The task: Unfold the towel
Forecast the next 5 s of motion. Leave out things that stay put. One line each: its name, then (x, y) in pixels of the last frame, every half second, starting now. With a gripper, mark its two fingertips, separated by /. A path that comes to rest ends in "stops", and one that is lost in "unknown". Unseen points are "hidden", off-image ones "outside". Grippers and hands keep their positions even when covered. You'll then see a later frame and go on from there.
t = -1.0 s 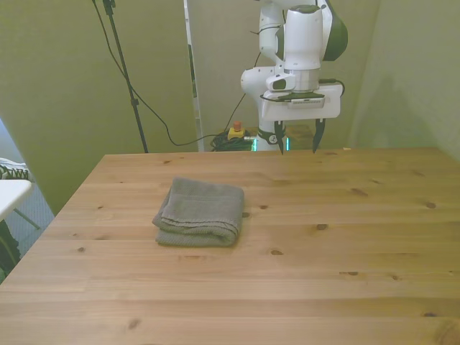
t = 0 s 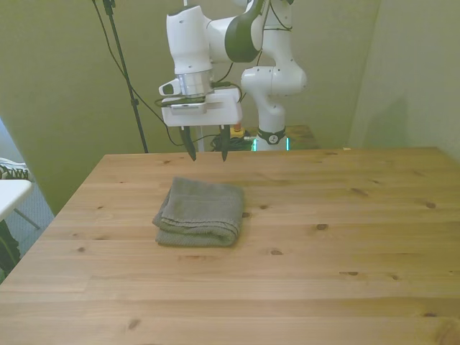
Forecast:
gray towel: (201, 213) (201, 213) (201, 213) (201, 213) (201, 213) (201, 213) (201, 211) (202, 207) (212, 206) (222, 206) (238, 207)
gripper: (195, 157)/(222, 158) (173, 168)/(197, 167) (168, 181)/(191, 177) (176, 184)/(198, 176) (175, 188)/(196, 179) (177, 187)/(191, 181) (182, 185)/(187, 183) (193, 159)/(193, 159) (233, 156)/(233, 156) (264, 156)/(264, 156) (278, 157)/(278, 157)

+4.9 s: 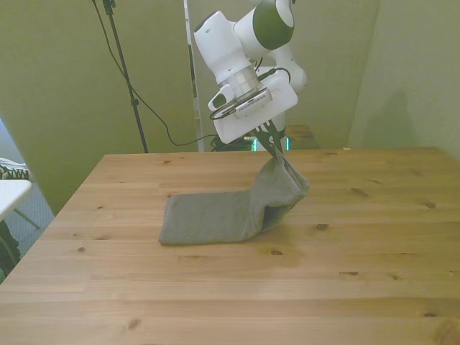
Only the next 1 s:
gray towel: (236, 206) (246, 212) (244, 214)
gripper: (278, 156)/(278, 156) (276, 158)/(280, 156) (264, 161)/(283, 157)

